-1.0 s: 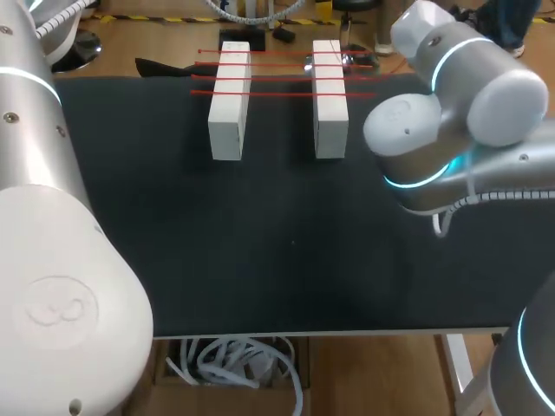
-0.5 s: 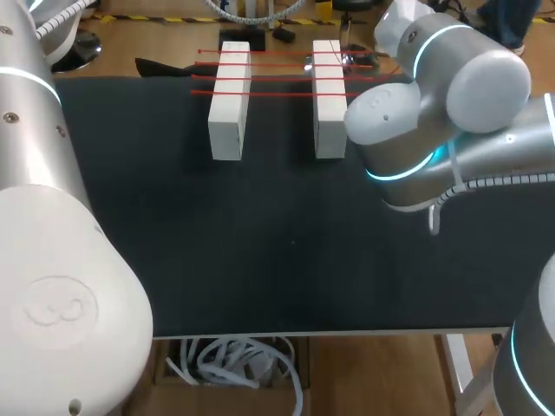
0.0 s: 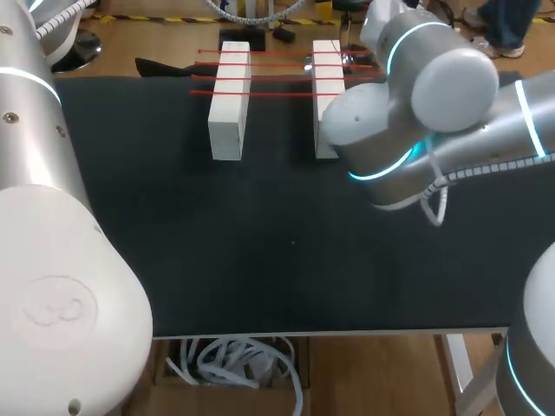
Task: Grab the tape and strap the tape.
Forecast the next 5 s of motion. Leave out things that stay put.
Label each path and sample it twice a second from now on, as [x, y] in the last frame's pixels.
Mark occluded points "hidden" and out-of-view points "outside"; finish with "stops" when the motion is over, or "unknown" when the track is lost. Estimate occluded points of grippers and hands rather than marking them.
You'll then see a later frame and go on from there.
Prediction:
robot's right gripper: [395, 13] [384, 20] [371, 24] [366, 25] [366, 25] [367, 26] [368, 26] [364, 26] [360, 25] stops

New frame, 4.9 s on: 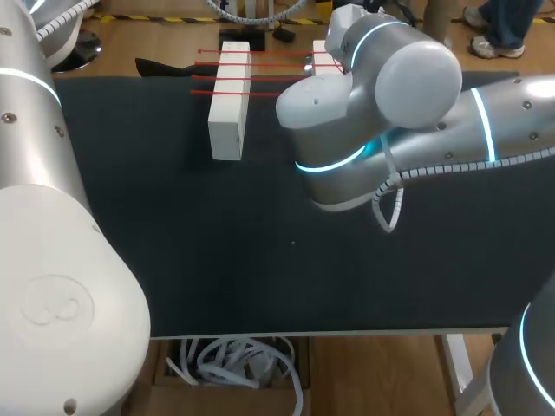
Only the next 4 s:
robot's right gripper: [359, 25] [352, 24] [347, 23] [345, 22] [344, 20] [345, 23] [360, 29] [434, 22] [441, 14]

